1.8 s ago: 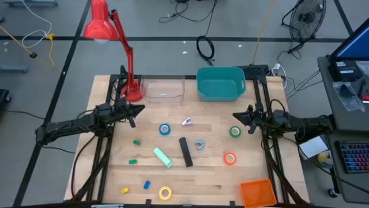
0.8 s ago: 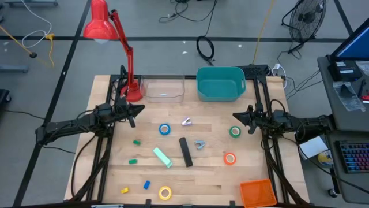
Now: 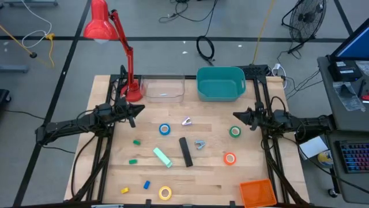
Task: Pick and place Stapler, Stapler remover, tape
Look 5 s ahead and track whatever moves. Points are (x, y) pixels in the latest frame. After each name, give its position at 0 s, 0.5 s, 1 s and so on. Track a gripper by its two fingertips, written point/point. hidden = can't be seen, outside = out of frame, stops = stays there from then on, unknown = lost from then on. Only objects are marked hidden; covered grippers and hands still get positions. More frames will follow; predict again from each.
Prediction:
robot's left gripper: (146, 106)/(146, 107) (145, 106)/(146, 106) (139, 93)/(139, 94) (103, 93)/(102, 94) (132, 113)/(131, 114) (126, 133)/(126, 134) (136, 147)/(136, 147) (141, 143)/(141, 144) (140, 139)/(140, 146) (134, 139)/(132, 149) (133, 138)/(133, 147)
robot's right gripper: (233, 114)/(233, 114) (234, 110)/(234, 110) (235, 107)/(235, 107) (236, 106)/(236, 106) (235, 106)/(235, 106) (235, 106)/(235, 106) (234, 107)/(234, 107) (233, 109)/(233, 109) stops

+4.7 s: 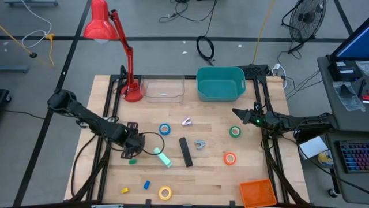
small green block: hidden hidden hidden hidden hidden hidden hidden (159, 118) (163, 91) hidden hidden
robot's left gripper: (135, 137)/(134, 147) (131, 139)/(131, 147) (136, 141)/(136, 149) (135, 143)/(135, 148) (136, 144)/(136, 147) (139, 146)/(139, 148) (147, 141)/(148, 144) (160, 118)/(161, 120) (163, 90)/(165, 92) (158, 87)/(160, 88) (167, 88)/(169, 89)

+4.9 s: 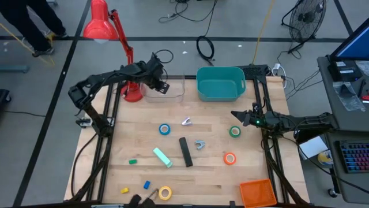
small green block: hidden (191, 93) (195, 107) (184, 126) (180, 133) (183, 136) (184, 136) (184, 135) (184, 134) (188, 125) (195, 110)
robot's left gripper: (162, 88)/(164, 89) (192, 96)/(192, 97) (194, 111)/(194, 112) (177, 131)/(177, 133) (178, 135)/(178, 136) (182, 137)/(182, 139) (183, 135)/(183, 137) (183, 135)/(183, 137) (183, 135)/(182, 137) (183, 134)/(182, 137) (173, 132)/(172, 136)
robot's right gripper: (231, 112)/(231, 112) (236, 101)/(236, 101) (219, 107)/(217, 106) (194, 125)/(194, 121) (185, 135)/(185, 131) (184, 134)/(184, 129) (184, 134)/(185, 130) (185, 133)/(186, 131) (185, 133)/(186, 132) (185, 133)/(186, 132) (187, 131)/(188, 130)

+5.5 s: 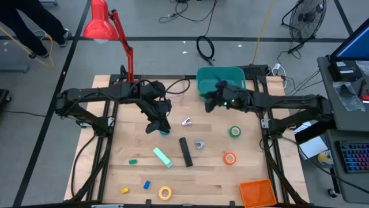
small green block: (202, 95) hidden hidden hidden hidden hidden hidden hidden hidden (210, 95) (210, 95)
teal plastic bin: (221, 84) (221, 84) (221, 84) (221, 84) (221, 84) (227, 94) stops
robot's left gripper: (170, 129)/(169, 133) (169, 137)/(168, 142) (172, 139)/(171, 144) (172, 141)/(171, 145) (172, 141)/(171, 145) (172, 140)/(171, 145) (172, 140)/(171, 145) (173, 138)/(173, 143) (186, 113)/(187, 117) (194, 99)/(196, 100) (197, 102)/(199, 105)
robot's right gripper: (205, 92)/(206, 91) (212, 83)/(214, 82) (210, 88)/(212, 87) (210, 84)/(212, 84) (208, 89)/(211, 88) (208, 92)/(210, 91) (207, 88)/(212, 87) (214, 92)/(218, 90) (224, 102)/(226, 100) (233, 105)/(235, 104) (238, 93)/(240, 92)

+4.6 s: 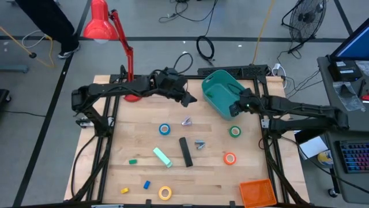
robot's left gripper: (195, 99)/(198, 100) (198, 104)/(200, 106) (198, 108)/(200, 111) (198, 107)/(200, 110) (198, 107)/(200, 110) (198, 106)/(200, 109) (198, 104)/(199, 107) (198, 106)/(200, 109) (192, 117)/(194, 120) (168, 133)/(169, 138) (156, 146)/(158, 152)
robot's right gripper: (236, 101)/(236, 101) (239, 90)/(242, 89) (238, 93)/(243, 91) (240, 92)/(243, 90) (236, 93)/(236, 93) (238, 96)/(238, 96) (250, 99)/(250, 99) (246, 85)/(246, 85) (232, 99)/(232, 99) (232, 107)/(232, 107) (230, 109)/(230, 109)

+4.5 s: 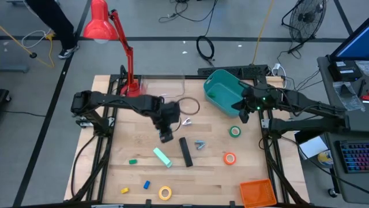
small green block: (133, 162) (133, 162) (133, 162) (133, 162) hidden hidden hidden hidden hidden (166, 181) (166, 181)
small blue block: (146, 185) (146, 185) (146, 185) (146, 185) (146, 185) (146, 185) (146, 185) (147, 186) (147, 189) (148, 193) (148, 194)
robot's left gripper: (168, 133)/(169, 138) (156, 146)/(158, 152) (130, 159)/(133, 164) (126, 157)/(129, 166) (127, 154)/(130, 164) (127, 155)/(130, 165) (126, 158)/(129, 167) (128, 162)/(128, 164) (132, 167)/(132, 169) (152, 180)/(153, 183) (133, 179)/(133, 183)
robot's right gripper: (232, 107)/(232, 107) (230, 109)/(230, 109) (223, 116)/(223, 116) (216, 123)/(216, 123) (216, 126)/(216, 126) (215, 125)/(215, 125) (215, 126)/(215, 126) (215, 126)/(215, 126) (215, 127)/(215, 127) (215, 129)/(215, 129) (216, 132)/(216, 132)

